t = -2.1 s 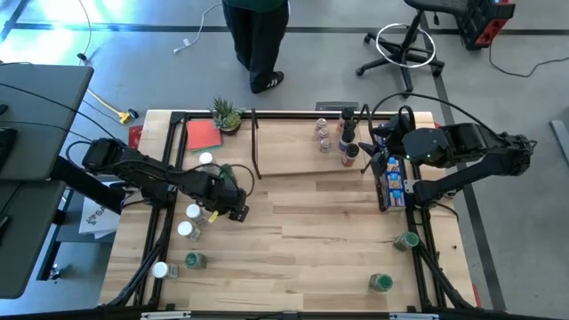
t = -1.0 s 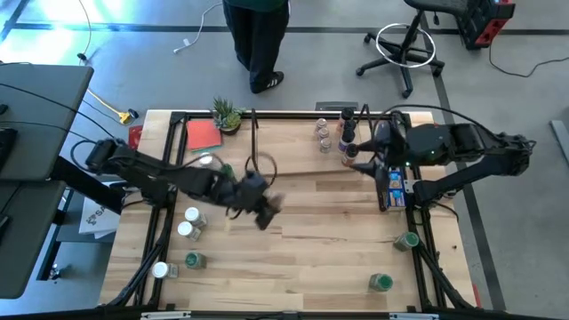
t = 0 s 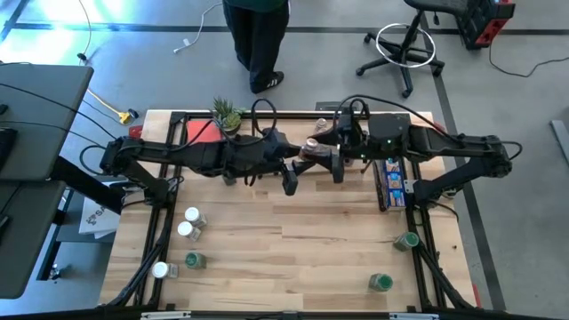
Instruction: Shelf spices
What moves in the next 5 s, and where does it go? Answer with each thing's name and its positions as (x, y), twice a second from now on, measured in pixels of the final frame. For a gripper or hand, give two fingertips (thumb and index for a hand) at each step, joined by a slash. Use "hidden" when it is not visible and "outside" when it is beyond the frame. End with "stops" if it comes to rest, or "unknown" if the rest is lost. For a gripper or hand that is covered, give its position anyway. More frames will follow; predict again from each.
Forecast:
pink salt bottle: (309, 151) (308, 156) (315, 157) (321, 158) (324, 159) (326, 160) hidden hidden hidden (330, 157) (330, 157)
robot's left gripper: (310, 150)/(315, 160) (304, 155)/(310, 169) (264, 153)/(275, 163) (245, 170)/(251, 176) (250, 159)/(253, 162) (252, 157)/(254, 159) (256, 155)/(258, 157) stops
robot's right gripper: (305, 155)/(308, 140) (308, 151)/(310, 144) (321, 143)/(323, 137) (315, 156)/(318, 151) (319, 161)/(321, 155) (324, 158)/(327, 153) (325, 156)/(328, 151) (327, 156)/(332, 149) (326, 158)/(332, 150) (326, 157)/(332, 147) (343, 148)/(350, 136)

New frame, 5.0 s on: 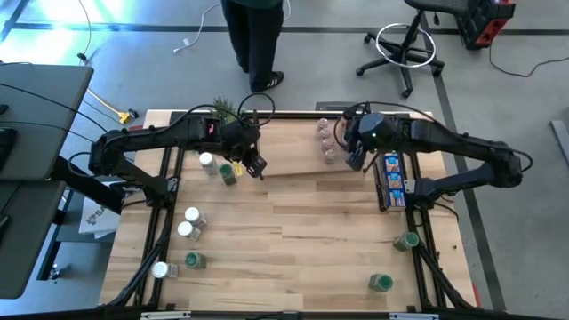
robot's right gripper: (343, 148)/(350, 136) (363, 141)/(373, 129) (359, 154)/(368, 139) (353, 162)/(359, 148) (350, 163)/(357, 149) (345, 161)/(352, 148) (352, 160)/(359, 146) (354, 157)/(361, 144) (352, 158)/(360, 145) stops

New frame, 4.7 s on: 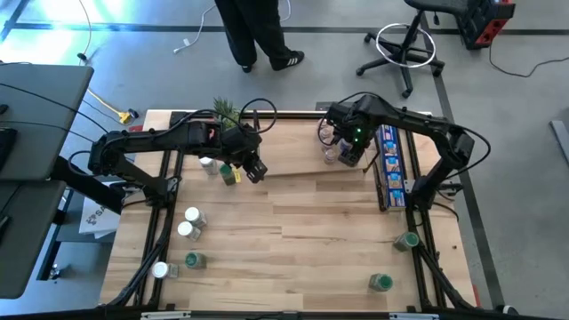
robot's left gripper: (259, 158)/(260, 160) (259, 158)/(260, 160) (259, 158)/(260, 160) (259, 158)/(260, 160) (259, 158)/(260, 160) (259, 162)/(260, 163) (247, 183)/(248, 185) (231, 179)/(236, 185) (213, 169)/(223, 174) (203, 151)/(218, 154) (200, 154)/(215, 155)
robot's right gripper: (352, 161)/(361, 148) (353, 159)/(359, 150) (350, 156)/(356, 147) (348, 157)/(356, 145) (354, 154)/(362, 142) (345, 147)/(352, 134) (336, 157)/(343, 140) (333, 158)/(341, 141) (341, 150)/(349, 133) stops

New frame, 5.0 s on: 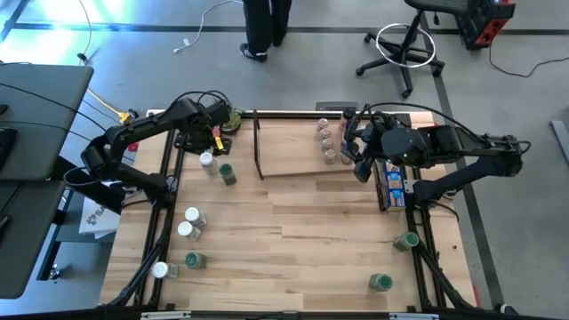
white-capped spice jar: (208, 164) (208, 164) (208, 164) hidden (272, 113) (278, 128) (276, 129) stops
human hand: outside outside outside outside outside (255, 318)/(251, 306) (249, 315)/(248, 296) (249, 315)/(248, 295) (250, 316)/(248, 297) (250, 316)/(248, 296) (248, 317)/(245, 304)
robot's left gripper: (200, 154)/(215, 155) (200, 161)/(214, 162) (203, 160)/(213, 162) (223, 120)/(231, 128) (269, 105)/(274, 116) (281, 121)/(280, 133) (274, 119)/(274, 129) (272, 121)/(270, 132) (275, 119)/(274, 130) (274, 118)/(273, 130) (271, 113)/(270, 125)
robot's right gripper: (342, 151)/(351, 135) (342, 151)/(351, 134) (341, 150)/(350, 134) (342, 144)/(352, 127) (351, 130)/(363, 117) (351, 125)/(364, 116) (351, 124)/(364, 116) (350, 125)/(363, 115) (348, 132)/(359, 120) stops

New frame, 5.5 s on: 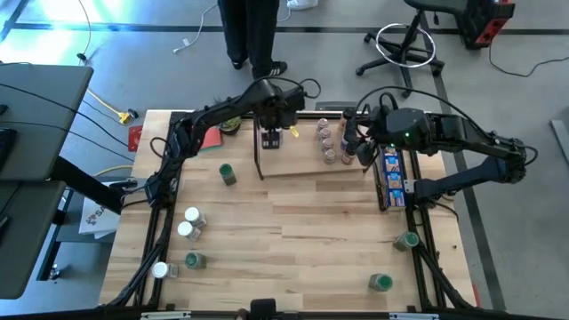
white-capped spice jar: (274, 132) (274, 133) (274, 134) (274, 135) hidden hidden hidden (276, 122) stops
human hand: (247, 318)/(241, 312) outside outside outside outside outside outside outside outside outside (255, 292)/(253, 270)
robot's left gripper: (269, 123)/(270, 136) (276, 120)/(282, 132) (292, 144)/(296, 152) (287, 154)/(290, 159) (279, 144)/(281, 149) (270, 137)/(272, 142) (269, 135)/(271, 140) (278, 109)/(281, 113) (269, 106)/(274, 115) (278, 111)/(281, 122) (279, 117)/(281, 128)
robot's right gripper: (346, 137)/(356, 123) (346, 140)/(355, 124) (346, 140)/(355, 124) (348, 135)/(358, 121) (348, 133)/(359, 118) (349, 131)/(360, 117) (350, 126)/(362, 112) stops

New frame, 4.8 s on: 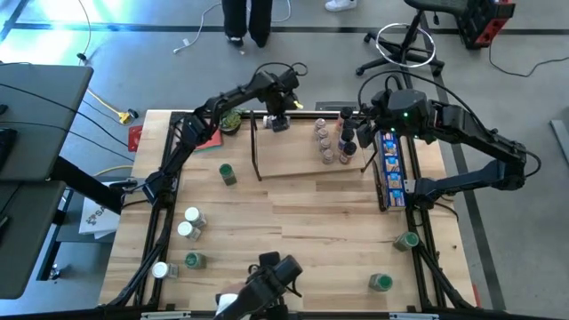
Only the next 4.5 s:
white-capped spice jar: (276, 122) (278, 117) (279, 111) (277, 135) (274, 179) (267, 217) (265, 219) (266, 217) stops
robot's left gripper: (279, 114)/(281, 125) (279, 121)/(280, 129) (280, 115)/(281, 123) (292, 95)/(295, 104) (290, 166)/(291, 175) (269, 214)/(272, 224) (269, 207)/(276, 217) (260, 210)/(267, 223) (250, 231)/(257, 244) (248, 221)/(257, 235)
robot's right gripper: (349, 122)/(360, 112) (349, 122)/(361, 112) (349, 121)/(361, 112) (349, 122)/(361, 112) (350, 124)/(360, 109) (349, 129)/(357, 113) (348, 129)/(358, 117) (350, 135)/(360, 123) (349, 136)/(360, 125) (348, 140)/(359, 129)

